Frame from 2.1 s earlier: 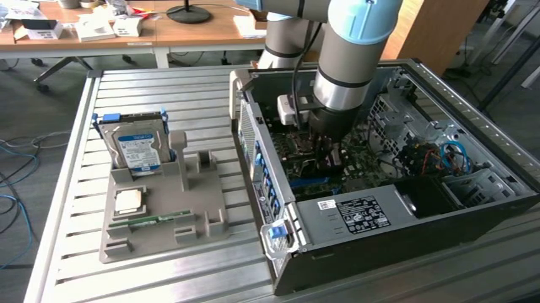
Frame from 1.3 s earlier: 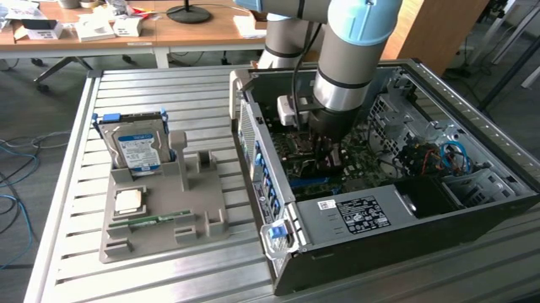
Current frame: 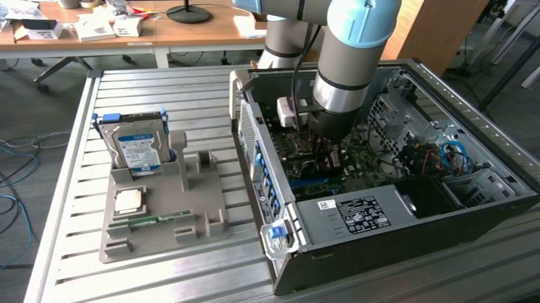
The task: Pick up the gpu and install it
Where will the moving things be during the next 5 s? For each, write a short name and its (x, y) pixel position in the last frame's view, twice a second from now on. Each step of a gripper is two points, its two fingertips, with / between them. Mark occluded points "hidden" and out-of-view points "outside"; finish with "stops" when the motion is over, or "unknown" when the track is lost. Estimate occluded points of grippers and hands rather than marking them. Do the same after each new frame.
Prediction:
gripper: (316, 164)/(318, 170) (316, 164)/(318, 170) (316, 164)/(318, 170) (316, 164)/(318, 170) (316, 164)/(318, 170) (316, 164)/(318, 170) (315, 161)/(319, 173) (315, 160)/(319, 172) (316, 155)/(320, 167) (317, 150)/(322, 162) (319, 142)/(324, 155)

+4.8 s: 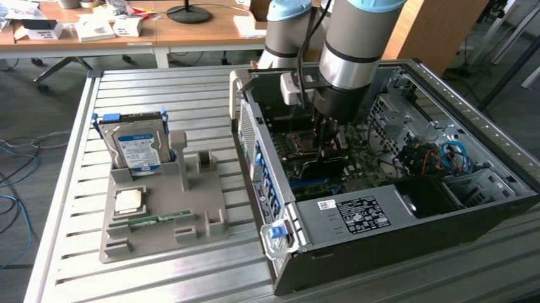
gripper: (319, 146)/(323, 158) (320, 139)/(324, 151) (322, 132)/(326, 144) (323, 126)/(327, 139) (324, 121)/(329, 134) stops

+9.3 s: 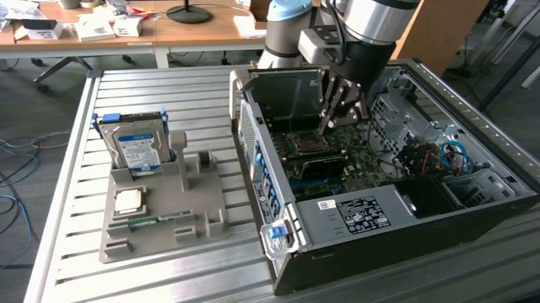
gripper: (325, 131)/(326, 131) (326, 131)/(326, 131) (326, 131)/(326, 132) (326, 131)/(326, 132) (326, 133)/(326, 133) (325, 136)/(325, 136) (324, 138)/(324, 138) (324, 139)/(324, 139) (322, 137)/(322, 138) (321, 139)/(321, 139) (320, 141)/(320, 142)

